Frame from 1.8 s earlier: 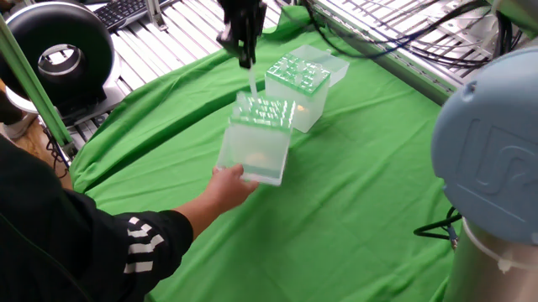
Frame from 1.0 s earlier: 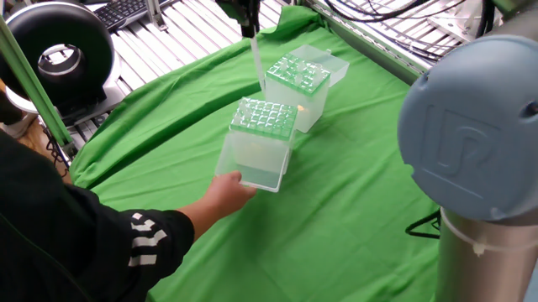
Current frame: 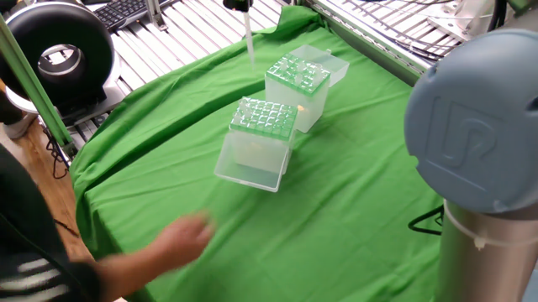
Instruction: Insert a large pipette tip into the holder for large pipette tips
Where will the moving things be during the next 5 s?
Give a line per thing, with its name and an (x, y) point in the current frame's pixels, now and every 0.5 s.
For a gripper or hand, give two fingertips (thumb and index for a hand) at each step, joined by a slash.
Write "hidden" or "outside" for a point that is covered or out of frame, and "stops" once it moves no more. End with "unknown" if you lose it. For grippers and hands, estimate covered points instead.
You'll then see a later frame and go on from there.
large translucent pipette tip: (250, 39) (247, 44) (248, 47) (252, 48) (256, 49) (270, 43) (275, 43) (279, 44) (281, 48) (282, 52) (284, 57)
gripper: (246, 10)/(246, 10) (248, 8)/(248, 8) (242, 18)/(242, 18) (242, 18)/(242, 18) (250, 19)/(251, 18) (265, 14)/(265, 14) (271, 13)/(272, 13) (275, 14)/(275, 14) (281, 18)/(281, 18) (285, 23)/(285, 23) (283, 28)/(284, 27)

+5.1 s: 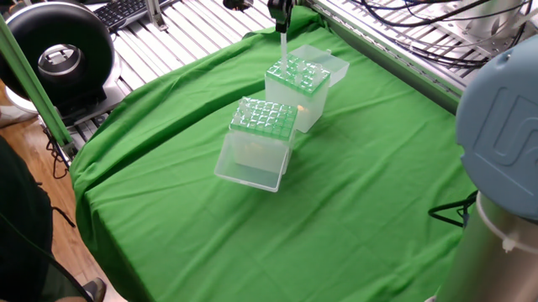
clear tip box with green rack, few tips: (258, 144) (258, 144) (258, 144) (258, 144) (268, 143) (328, 149) (361, 136) (380, 125) (383, 121) stops
large translucent pipette tip: (284, 58) (284, 84) stops
large translucent pipette tip: (248, 123) (248, 123) (248, 123) (248, 123) (253, 122) (305, 133) (335, 123) (348, 117) stops
human hand: outside outside (120, 258)/(129, 269) (218, 165)/(232, 194) (245, 172)/(260, 190) (309, 179)/(327, 197) (348, 167)/(364, 181) (381, 159)/(390, 171) (389, 158)/(397, 169) (385, 161)/(393, 172) (318, 122)/(333, 129)
gripper: (281, 33)/(285, 26) (279, 37)/(283, 28) (276, 38)/(281, 31) (275, 38)/(281, 32) (267, 43)/(271, 33) (248, 58)/(253, 48) (244, 72)/(249, 63) (250, 70)/(257, 61) (269, 67)/(277, 59) (303, 55)/(309, 47) (313, 50)/(319, 42)

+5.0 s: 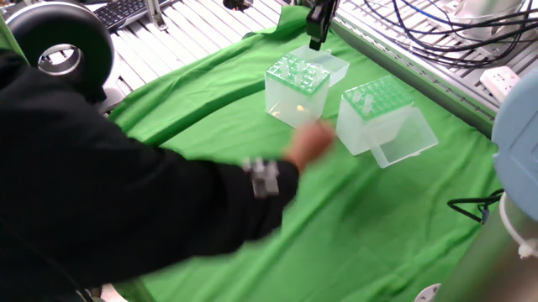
clear tip box with green rack, many tips: (303, 87) (303, 87) (293, 101) (288, 112) (291, 121) (294, 129) (296, 134) stops
large translucent pipette tip: (284, 84) (284, 84) (278, 104) (277, 121) (282, 130) (288, 140) (291, 146) stops
human hand: (318, 122)/(333, 129) (279, 86)/(326, 102) (268, 109)/(322, 103) (247, 141)/(303, 124) (210, 187)/(259, 174) (173, 233)/(215, 225) (151, 261)/(189, 255) outside outside outside outside
gripper: (313, 50)/(319, 42) (336, 65)/(341, 56) (354, 82)/(359, 73) (358, 88)/(363, 79) (368, 90)/(374, 81) (364, 93)/(370, 85) (359, 96)/(365, 88) (353, 96)/(360, 88) (350, 97)/(357, 89) (349, 98)/(355, 92) (350, 97)/(352, 95)

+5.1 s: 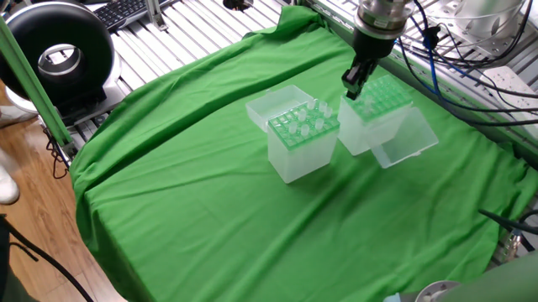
clear tip box with green rack, few tips: (383, 121) (385, 122) (387, 125) (387, 124) (388, 125) (399, 129) stops
large translucent pipette tip: (350, 116) (355, 110) (363, 103) (367, 96) (370, 88) (379, 83) (386, 77) (399, 72) (404, 63) (403, 51) (400, 45)
human hand: outside outside outside outside (301, 177)/(322, 184) (400, 154)/(403, 174) (403, 151)/(411, 176) (404, 152)/(412, 177) (381, 172)/(387, 194) (342, 204)/(343, 223) (310, 231)/(308, 247)
gripper: (351, 97)/(353, 95) (358, 90)/(358, 90) (366, 82)/(366, 82) (368, 73)/(368, 72) (368, 65)/(369, 64) (376, 59)/(377, 59) (387, 52)/(387, 51) (400, 45)/(401, 44) (418, 33)/(419, 33) (419, 19)/(419, 19) (406, 14)/(406, 13)

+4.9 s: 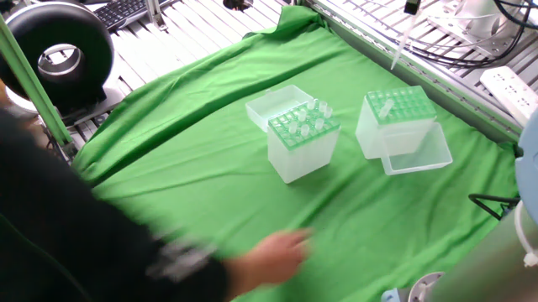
large translucent pipette tip: (403, 42) (390, 56) (390, 63) (366, 71) (336, 76) (322, 86) (322, 90) stops
gripper: (409, 13)/(409, 12) (395, 26)/(396, 25) (396, 32)/(396, 32) (377, 39)/(377, 39) (341, 46)/(341, 46) (327, 56)/(328, 56) (326, 63)/(326, 63) stops

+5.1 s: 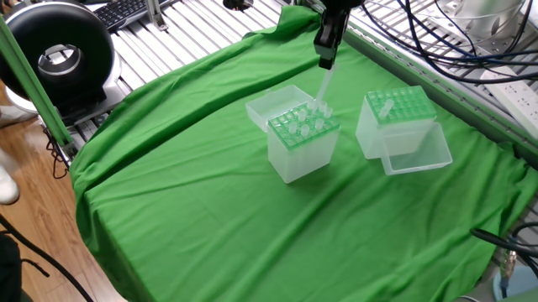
clear tip box with green rack, few tips: (401, 130) (401, 130) (401, 130) (401, 130) (401, 130) (401, 130) (401, 130) (401, 130) (401, 131) (395, 136) (356, 156)
clear tip box with green rack, many tips: (296, 134) (296, 134) (296, 134) (296, 134) (296, 134) (296, 134) (296, 133) (298, 126) (301, 102) stops
large translucent pipette tip: (291, 146) (291, 146) (291, 146) (291, 146) (291, 146) (291, 146) (292, 145) (294, 137) (298, 111) stops
large translucent pipette tip: (322, 92) (320, 93) (318, 93) (315, 99) (307, 119) (306, 122) (307, 122) (308, 114) (309, 91) stops
human hand: outside outside outside outside outside outside (182, 214)/(215, 228) (282, 118)/(317, 150) (308, 102)/(331, 128) (392, 154)/(368, 152) (353, 175)/(329, 173)
gripper: (326, 66)/(327, 65) (325, 67)/(325, 67) (323, 68)/(324, 67) (318, 74)/(322, 65) (320, 77)/(325, 64) (335, 70)/(339, 58) (350, 65)/(354, 54) (373, 69)/(376, 58) (377, 83)/(380, 72) (372, 91)/(375, 80) (381, 100)/(384, 88)

